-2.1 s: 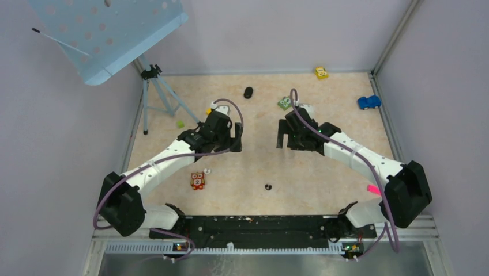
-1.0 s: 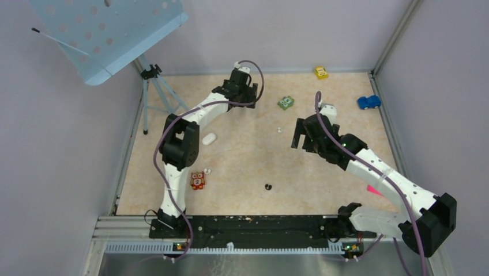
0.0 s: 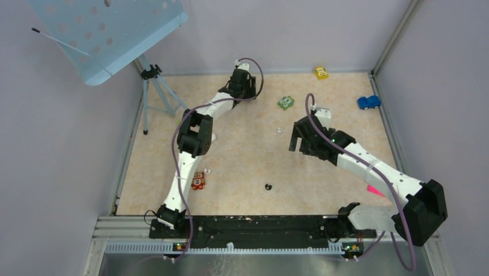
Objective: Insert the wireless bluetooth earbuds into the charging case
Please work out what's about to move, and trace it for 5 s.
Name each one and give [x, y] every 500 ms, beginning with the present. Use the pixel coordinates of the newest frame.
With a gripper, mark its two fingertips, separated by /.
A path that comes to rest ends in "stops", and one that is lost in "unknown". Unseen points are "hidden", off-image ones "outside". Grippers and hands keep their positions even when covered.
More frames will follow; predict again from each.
robot's left gripper: [241, 94]/[253, 94] [245, 95]/[253, 96] [246, 123]/[254, 124] [261, 165]/[268, 168] [266, 164]/[278, 168] [257, 143]/[272, 146] [230, 148]/[247, 149] [232, 152]/[247, 150] [232, 156]/[248, 155] [234, 154]/[249, 154] [235, 159]/[250, 159]
robot's right gripper: [294, 145]/[317, 149] [294, 145]/[316, 149] [294, 141]/[317, 146] [301, 149]/[324, 155] [302, 151]/[324, 159] [296, 155]/[316, 163] [273, 164]/[290, 172] [266, 165]/[276, 172] [262, 164]/[272, 171] [272, 163]/[286, 169] [281, 166]/[297, 167]

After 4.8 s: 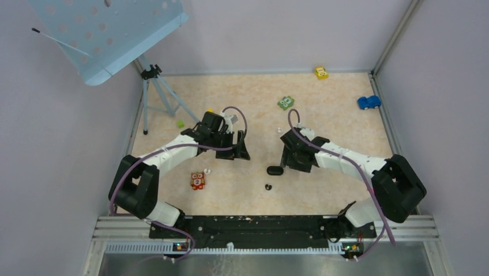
black charging case: [275, 171] hidden hidden hidden [273, 159] [277, 140] [279, 132] [277, 138] [275, 143] stops
robot's left gripper: [235, 159]/[249, 158] [230, 153]/[245, 152] [226, 149]/[241, 147] [225, 149]/[240, 147] [225, 149]/[240, 147] [225, 140]/[239, 137] [244, 135]/[252, 123] [258, 142]/[267, 127] [267, 145]/[275, 132] [274, 149]/[280, 142] [275, 142]/[276, 140]
robot's right gripper: [284, 166]/[299, 169] [270, 173]/[283, 165] [274, 176]/[283, 162] [271, 179]/[278, 167] [273, 170]/[279, 163] [281, 139]/[285, 138] [279, 134]/[280, 134] [278, 141]/[282, 140] [275, 147]/[279, 146] [275, 150]/[280, 148] [275, 149]/[285, 145]

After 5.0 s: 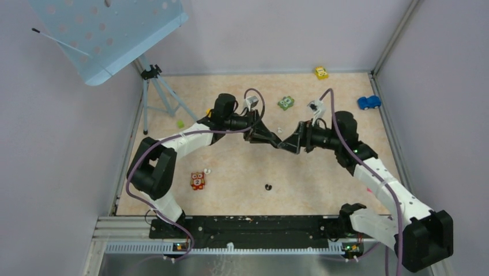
robot's left gripper: [274, 141]/[275, 138] [273, 141]/[273, 140] [273, 139]/[272, 139] [273, 139]/[273, 139] [273, 139]/[273, 139] [274, 138]/[273, 138] [274, 138]/[274, 138] [275, 134]/[276, 133] [275, 133]/[277, 130] [271, 134]/[276, 129] [259, 128]/[266, 124]
robot's right gripper: [279, 144]/[288, 140] [288, 142]/[290, 140] [277, 146]/[278, 145] [276, 138]/[276, 139] [274, 141]/[274, 141] [276, 141]/[276, 142] [277, 140]/[276, 141] [279, 135]/[279, 135] [282, 136]/[283, 137] [283, 142]/[285, 143] [284, 142]/[285, 143]

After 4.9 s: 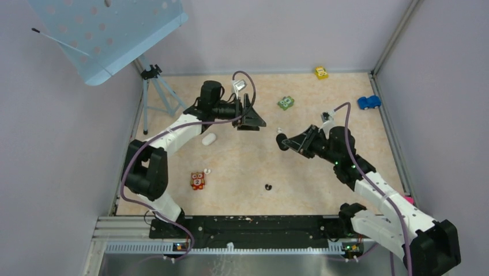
black charging case: [283, 142] [274, 142] [267, 144] [263, 145] [263, 147] hidden hidden [268, 133] [271, 128] stops
robot's left gripper: [260, 128]/[266, 124] [262, 137]/[271, 155] [262, 135]/[268, 154] [264, 138]/[268, 151] [265, 143]/[267, 150] [263, 148]/[265, 154] [261, 129]/[263, 134] [269, 133]/[270, 133] [272, 127]/[272, 126] stops
robot's right gripper: [284, 142]/[286, 143] [275, 141]/[277, 143] [269, 147]/[270, 149] [267, 144]/[268, 147] [268, 145]/[269, 148] [267, 140]/[270, 153] [285, 130]/[290, 141] [292, 131]/[296, 133] [280, 134]/[282, 134] [274, 132]/[274, 132] [271, 131]/[271, 131]

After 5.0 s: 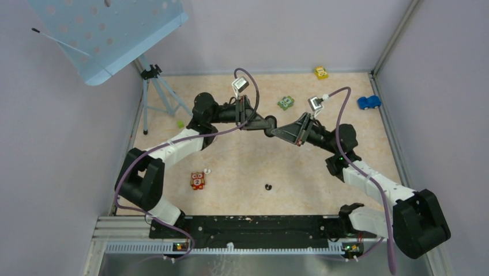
black charging case: [270, 127] [270, 127] [270, 130] [270, 129] [270, 129] [269, 129] [269, 130] [270, 131] [270, 132] [271, 136] [271, 140]
robot's left gripper: [271, 126]/[271, 125] [270, 127]/[270, 124] [260, 122]/[265, 122] [262, 132]/[266, 130] [266, 131]/[266, 128] [267, 130]/[267, 128] [269, 130]/[268, 129] [269, 130]/[268, 129] [268, 132]/[267, 131] [270, 135]/[270, 134] [268, 140]/[269, 139]
robot's right gripper: [271, 131]/[270, 131] [270, 131]/[270, 131] [271, 134]/[271, 135] [270, 133]/[270, 133] [270, 134]/[270, 134] [270, 134]/[270, 134] [270, 134]/[270, 134] [271, 134]/[271, 134] [274, 137]/[274, 138] [276, 142]/[280, 144] [290, 140]/[301, 145]

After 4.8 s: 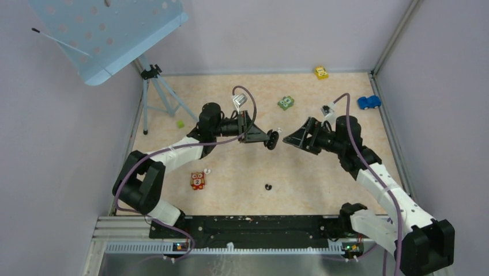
black charging case: [271, 140] [269, 142] [267, 142] [254, 137] [248, 135] stops
black earbud: hidden hidden hidden hidden [340, 155] [340, 155] [340, 155] [338, 156] [332, 159] [318, 165] [310, 168]
robot's left gripper: [269, 138]/[269, 137] [267, 140]/[268, 139] [265, 141]/[267, 141] [251, 135]/[253, 134] stops
robot's right gripper: [284, 139]/[295, 144] [290, 140]/[300, 145] [315, 158]/[331, 167] [293, 168]/[306, 171] [344, 153]/[349, 157] [344, 154]/[347, 156] [341, 155]/[343, 157] [340, 156]/[341, 157] [336, 159]/[337, 160] [314, 166]/[315, 167] [310, 167]/[312, 169]

